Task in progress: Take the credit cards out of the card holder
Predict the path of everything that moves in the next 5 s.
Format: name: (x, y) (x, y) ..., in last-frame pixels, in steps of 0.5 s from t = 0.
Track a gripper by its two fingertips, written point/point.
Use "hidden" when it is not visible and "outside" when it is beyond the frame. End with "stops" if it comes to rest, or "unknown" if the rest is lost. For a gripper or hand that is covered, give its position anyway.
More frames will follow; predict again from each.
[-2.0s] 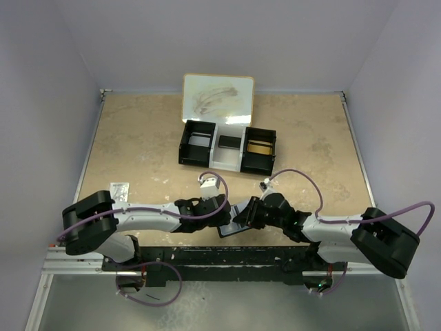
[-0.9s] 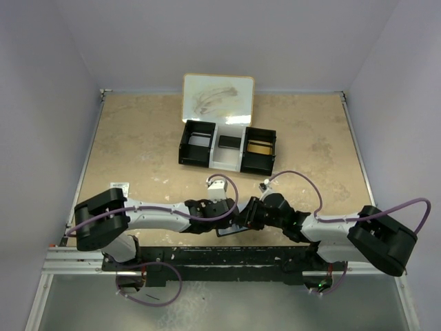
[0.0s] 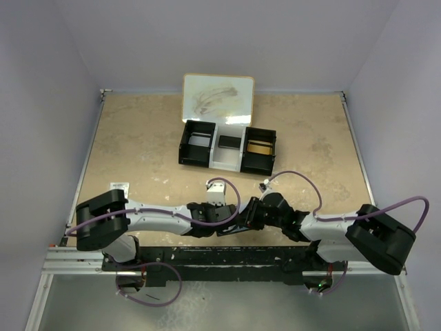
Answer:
robot's right gripper: (232, 221)/(235, 222) (234, 223)/(234, 223) (237, 217)/(237, 217) (233, 219)/(236, 221) (234, 220)/(234, 220) (235, 217)/(237, 217) (230, 213)/(234, 214) (230, 212)/(232, 212) (229, 215)/(231, 215) (229, 213)/(229, 213) (232, 218)/(232, 218)

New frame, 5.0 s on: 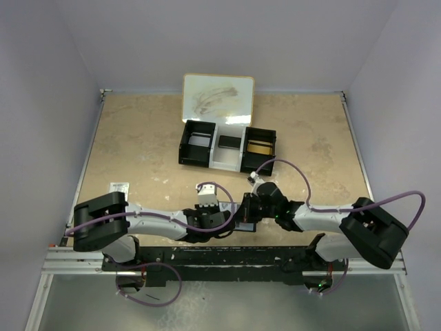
black card holder with clear sleeves: (235, 217) (234, 217) (234, 217) (233, 217) (230, 218) (231, 218) (229, 217) (225, 213) stops
silver credit card with black stripe: (245, 217) (245, 217) (245, 217) (243, 217) (238, 214) (237, 213) (234, 210) (226, 204) (221, 204) stops
robot's left gripper: (217, 216)/(218, 216) (209, 213)/(217, 213) (219, 194)/(230, 196) (219, 201)/(229, 204) (211, 209)/(218, 210) (211, 216)/(217, 216) (210, 211)/(219, 212) (210, 216)/(218, 217) (212, 219)/(220, 220) (206, 198)/(213, 198) (208, 198)/(212, 199)
robot's right gripper: (232, 218)/(232, 218) (242, 213)/(247, 214) (245, 221)/(252, 223) (239, 226)/(247, 229) (238, 211)/(247, 213) (232, 196)/(241, 196) (246, 218)/(256, 220) (225, 198)/(235, 200) (227, 190)/(236, 191) (221, 202)/(225, 204) (220, 206)/(223, 208)

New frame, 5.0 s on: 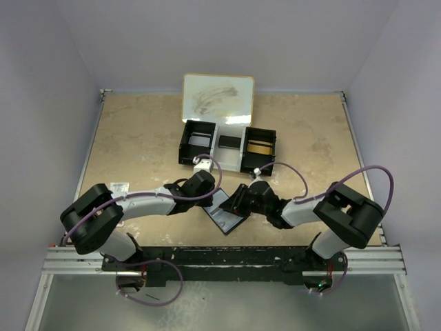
silver credit card with black stripe: (219, 204) (219, 204) (219, 205) (220, 208) (222, 210) (222, 210) (223, 208) (223, 208) (224, 211) stops
robot's left gripper: (208, 198)/(212, 199) (208, 199)/(211, 199) (208, 199)/(211, 199) (207, 199)/(210, 199) (204, 198)/(212, 198) (212, 207)/(220, 208) (210, 205)/(214, 206) (210, 205)/(213, 206) (209, 205)/(213, 205) (212, 203)/(220, 205) (215, 207)/(219, 208)
robot's right gripper: (220, 206)/(223, 208) (221, 207)/(223, 209) (222, 209)/(222, 209) (227, 212)/(227, 212) (228, 214)/(228, 214) (228, 214)/(228, 214) (228, 213)/(229, 214) (224, 210)/(225, 211) (228, 214)/(228, 214) stops

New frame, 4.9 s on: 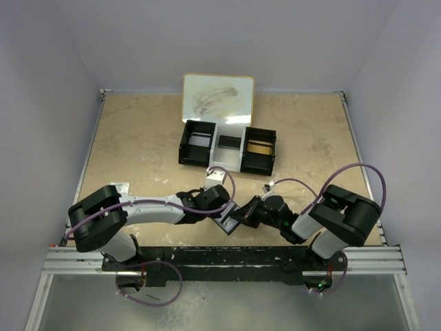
silver credit card with black stripe: (225, 212) (225, 212) (225, 212) (225, 213) (229, 209) (235, 203) (242, 197) (239, 189) (227, 174) (207, 153) hidden
robot's left gripper: (215, 207)/(220, 208) (215, 207)/(217, 208) (215, 207)/(217, 208) (215, 207)/(217, 208) (215, 207)/(217, 208) (211, 203)/(216, 203) (185, 186)/(203, 186) (145, 167)/(164, 163) (125, 169)/(145, 162) (115, 168)/(135, 159) (110, 168)/(130, 157)
robot's right gripper: (230, 214)/(230, 215) (226, 210)/(228, 212) (226, 211)/(226, 211) (224, 211)/(226, 213) (227, 211)/(227, 211) (240, 208)/(240, 208) (244, 198)/(244, 198) (239, 192)/(239, 192) (229, 178)/(229, 178) (209, 156)/(209, 156) (205, 138)/(205, 138)

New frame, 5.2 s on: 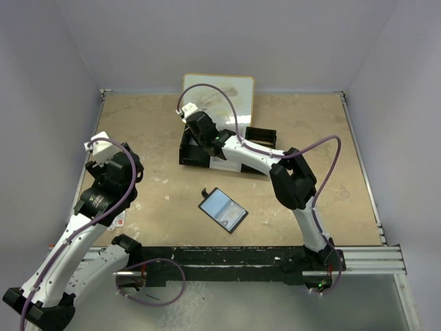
black and white three-compartment tray: (227, 148) (232, 148) (238, 149) (239, 149) stops
robot's right gripper: (204, 135)/(204, 135) (206, 136)/(206, 136) (214, 142)/(214, 142) (210, 140)/(210, 140) (208, 141)/(208, 140) (209, 145)/(210, 142) (210, 144)/(210, 144) (210, 144)/(210, 144) (209, 140)/(209, 140) (209, 137)/(209, 137) (210, 143)/(210, 140)

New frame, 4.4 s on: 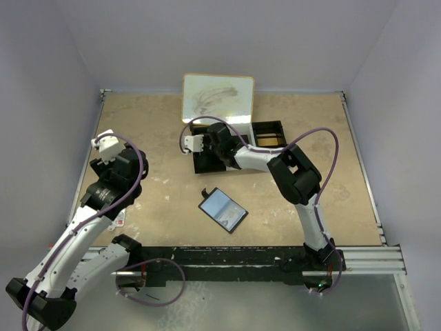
robot's left gripper: (111, 169)/(131, 158) (111, 169)/(132, 158) (111, 169)/(132, 158) (112, 169)/(132, 158) (112, 169)/(132, 158) (112, 169)/(132, 158) (112, 169)/(132, 158) (112, 169)/(132, 159) (112, 169)/(132, 159) (129, 172)/(149, 164) (180, 201)/(195, 196)
robot's right gripper: (209, 137)/(209, 137) (210, 143)/(210, 140) (211, 145)/(212, 140) (212, 145)/(214, 136) (210, 143)/(211, 142) (213, 161)/(214, 161) (210, 153)/(211, 153) (209, 150)/(212, 150) (208, 139)/(217, 137) (231, 183)/(243, 181) (229, 206)/(238, 204)

